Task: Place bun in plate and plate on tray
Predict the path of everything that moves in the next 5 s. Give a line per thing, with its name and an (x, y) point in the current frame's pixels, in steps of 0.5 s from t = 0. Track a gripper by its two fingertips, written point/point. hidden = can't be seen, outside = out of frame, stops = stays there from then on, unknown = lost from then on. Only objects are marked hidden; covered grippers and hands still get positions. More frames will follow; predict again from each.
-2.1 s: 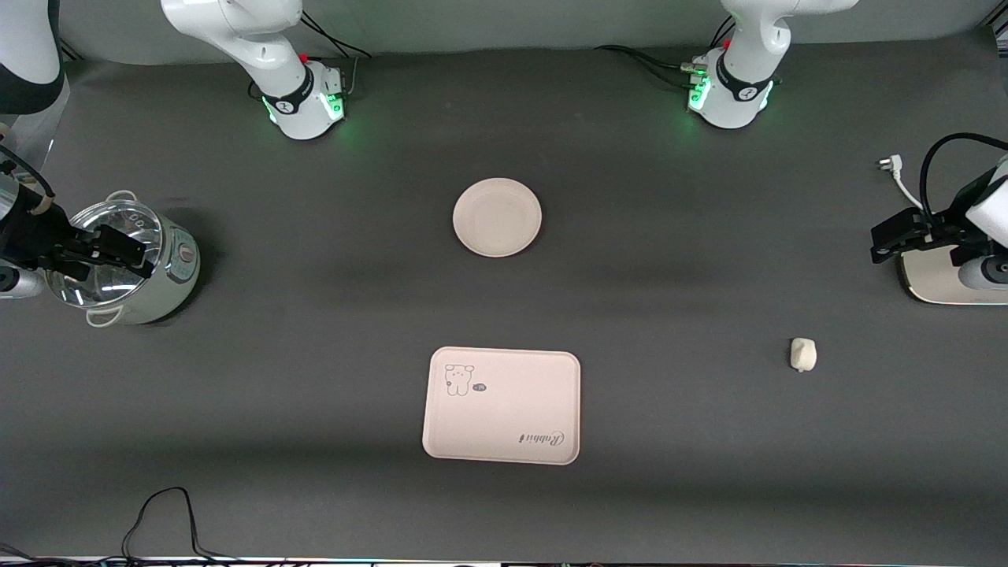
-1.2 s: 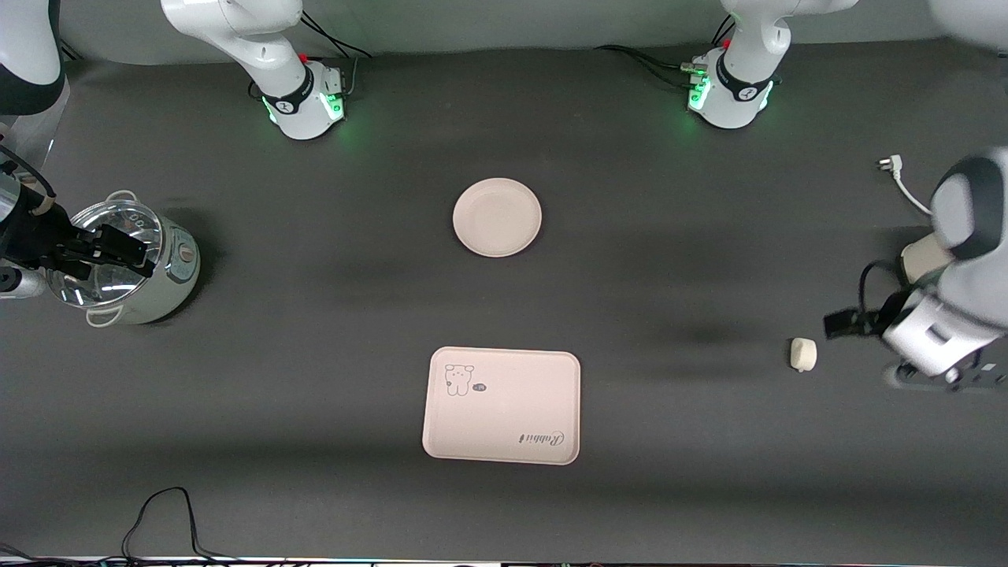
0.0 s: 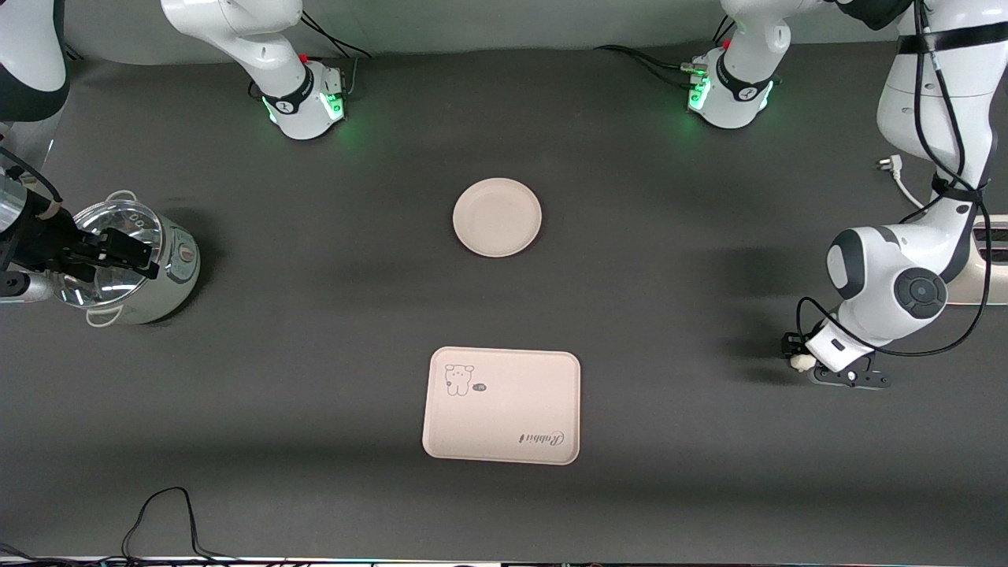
small white bun: (803, 354) (806, 361) (730, 303) hidden hidden hidden hidden hidden hidden hidden (504, 224)
robot's left gripper: (787, 355)/(816, 358) (800, 361)/(809, 362) (742, 302)/(752, 304) (563, 211)/(572, 211) (505, 221)/(513, 221) (497, 229)/(507, 228) (492, 223)/(506, 222) (489, 225)/(513, 223) (485, 234)/(523, 231) (522, 276)/(568, 273) (596, 314)/(650, 318)
robot's right gripper: (95, 276)/(153, 274) (99, 277)/(156, 275) (170, 294)/(218, 287) (253, 285)/(292, 275) (297, 284)/(335, 274) (305, 286)/(342, 276) (310, 286)/(346, 277) (312, 284)/(347, 276) (328, 279)/(361, 274) (364, 266)/(396, 261) (396, 234)/(428, 226)

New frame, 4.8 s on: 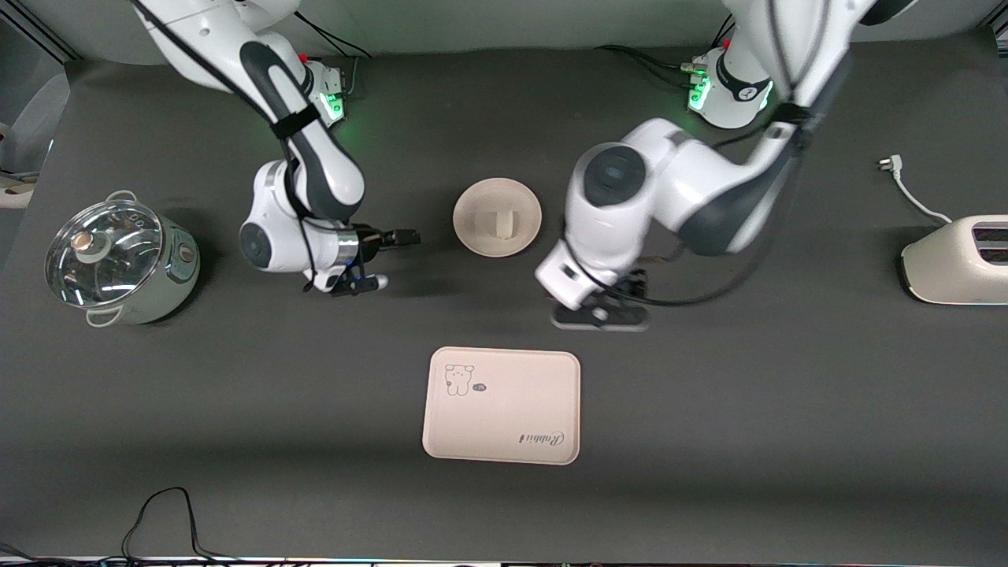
small white bun: (504, 224) (504, 224) (504, 224) (504, 224) (511, 224) (515, 243) (500, 251) (485, 260) (466, 309) (461, 389) (495, 426)
round beige plate: (498, 217) (498, 217) (498, 217) (498, 217) (505, 217) (508, 225) (492, 231) (476, 237) (458, 283) (455, 361) (490, 401)
robot's left gripper: (566, 303)/(618, 304) (673, 324)/(732, 329) (781, 308)/(845, 313) (826, 255)/(894, 259) (837, 257)/(906, 262) (839, 268)/(906, 270) stops
robot's right gripper: (385, 245)/(417, 239) (419, 220)/(451, 212) (435, 221)/(466, 216) (445, 224)/(471, 220) (461, 223)/(472, 221) (467, 224)/(468, 224) (460, 231)/(462, 231) (426, 234)/(428, 234) (396, 274)/(398, 274) (398, 352)/(400, 352) (444, 393)/(445, 393)

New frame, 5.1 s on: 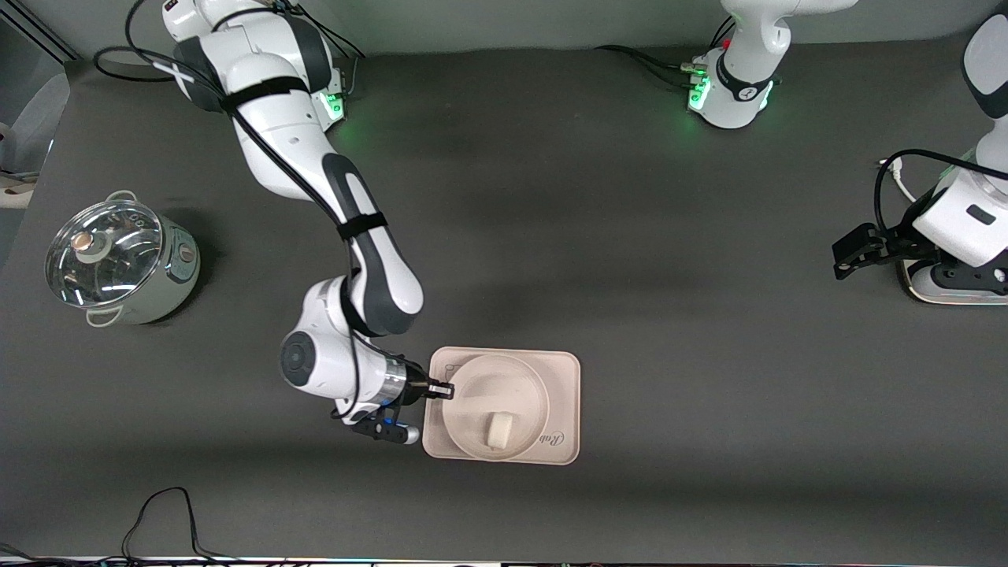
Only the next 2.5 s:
robot's right gripper: (448, 394)/(449, 394) (453, 396)/(455, 396) (443, 397)/(469, 403) (348, 364)/(395, 360) (217, 299)/(273, 290) (160, 283)/(217, 277)

